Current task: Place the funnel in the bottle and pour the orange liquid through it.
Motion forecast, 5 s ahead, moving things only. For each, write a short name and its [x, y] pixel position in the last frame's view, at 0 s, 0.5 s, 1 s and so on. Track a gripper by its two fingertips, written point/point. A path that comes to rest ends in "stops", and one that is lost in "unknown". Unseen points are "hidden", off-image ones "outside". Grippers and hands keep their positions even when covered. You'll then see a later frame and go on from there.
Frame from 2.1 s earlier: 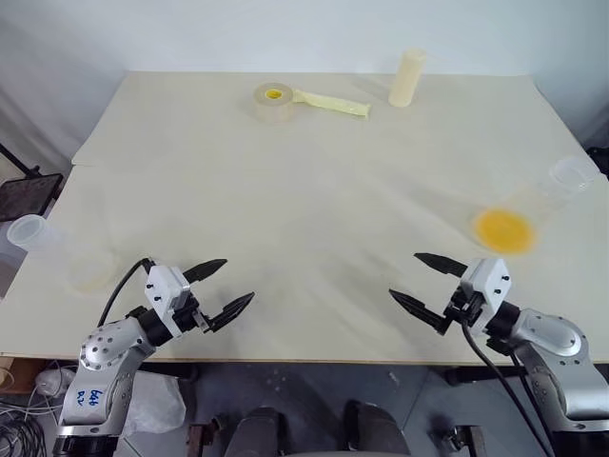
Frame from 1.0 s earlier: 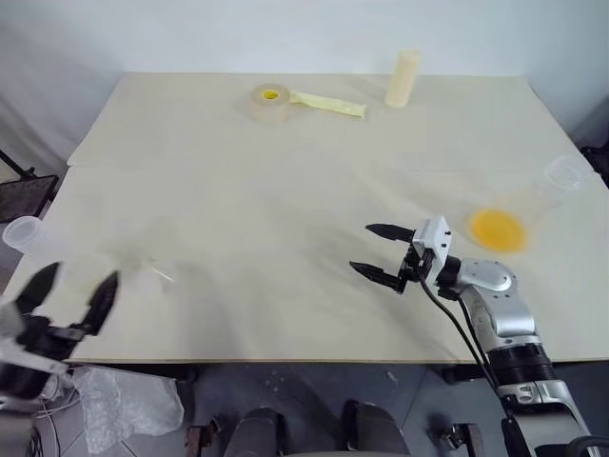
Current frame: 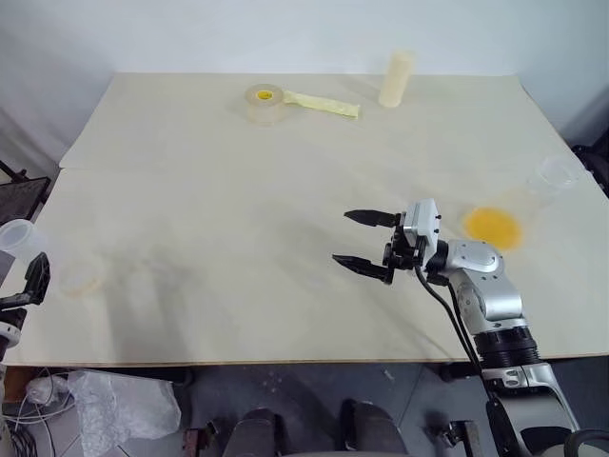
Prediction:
small translucent plastic flask: [55, 260] [57, 246] [86, 216] [221, 163] [328, 207] [338, 225] stops
clear funnel: [144, 277] [144, 277] [144, 277] [146, 276] [154, 271] [154, 271] [154, 271] [154, 271] [154, 271] [154, 266] [165, 225]
left gripper: [0, 255]/[44, 252] [4, 224]/[57, 220] [41, 181]/[92, 182] [204, 126]/[237, 143] [331, 172]/[349, 198] [347, 189]/[364, 228] [305, 179]/[323, 216] [177, 196]/[208, 227] [134, 229]/[166, 254] [132, 246]/[153, 264] [149, 212]/[153, 214]
right gripper: [344, 214]/[332, 255] [351, 208]/[337, 250] [364, 208]/[348, 251] [391, 227]/[373, 270] [415, 242]/[392, 282] [418, 240]/[393, 280] [418, 238]/[393, 277] [409, 237]/[390, 278] [402, 239]/[384, 279] stops

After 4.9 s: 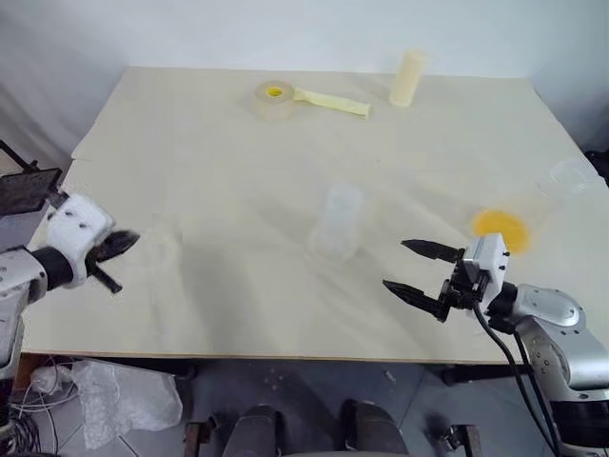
clear funnel: [154, 247] [207, 139] [299, 130] [316, 149] [321, 163] [328, 175] [338, 181] [343, 184] stops
left gripper: [136, 234]/[140, 236] [201, 121]/[207, 126] [298, 119]/[302, 123] [317, 142]/[320, 145] [322, 157]/[325, 160] [332, 168]/[335, 171] [345, 177]/[347, 180] [323, 167]/[329, 181] [277, 151]/[288, 177] [249, 166]/[262, 207] [257, 206]/[267, 249]
right gripper: [401, 242]/[383, 280] [405, 236]/[384, 275] [413, 217]/[386, 259] [418, 224]/[389, 264] [419, 226]/[390, 265] [420, 227]/[390, 265] [420, 229]/[390, 268] [445, 233]/[409, 267] [485, 239]/[441, 266] [535, 244]/[482, 259] [574, 233]/[517, 236]

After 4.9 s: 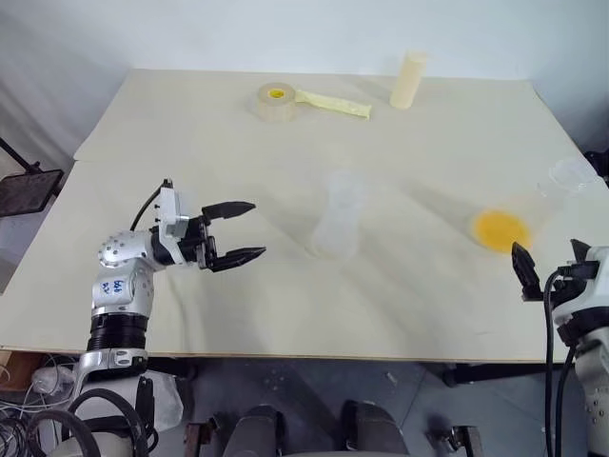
large clear conical flask: [527, 209] [530, 208] [533, 206] [534, 200] [480, 184] [433, 166] [427, 129] [419, 115] [416, 110] [413, 106] [411, 104]
left gripper: [256, 206]/[266, 248] [259, 210]/[272, 253] [263, 214]/[277, 257] [264, 215]/[280, 257] [263, 206]/[276, 249] [264, 198]/[275, 242] [268, 197]/[280, 241] stops
right gripper: [572, 239]/[515, 242] [581, 212]/[526, 214] [589, 184]/[537, 185] [579, 165]/[531, 169] [492, 146]/[453, 167] [412, 129]/[383, 165] [393, 105]/[372, 150] [371, 111]/[362, 158] [366, 117]/[361, 162] [360, 122]/[359, 166] [356, 128]/[359, 170]

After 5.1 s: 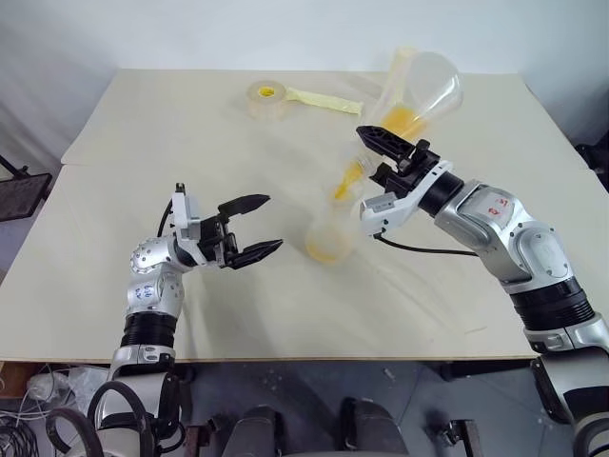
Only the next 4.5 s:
large clear conical flask: [411, 105] [413, 101] [411, 98] [408, 92] [406, 86] [423, 109] [440, 133] [459, 190] [462, 197] [462, 197]
left gripper: [270, 197]/[284, 241] [272, 197]/[285, 239] [272, 195]/[285, 237] [272, 194]/[285, 237] [272, 193]/[285, 236] [268, 189]/[284, 229] [263, 185]/[282, 222] [257, 183]/[279, 209] [244, 192]/[267, 209] [252, 193]/[272, 220]
right gripper: [356, 129]/[359, 171] [358, 127]/[362, 168] [355, 128]/[361, 168] [352, 125]/[359, 165] [348, 122]/[357, 162] [394, 107]/[384, 144] [440, 92]/[411, 126] [495, 146]/[453, 146] [509, 156]/[453, 160] [516, 89]/[463, 109]

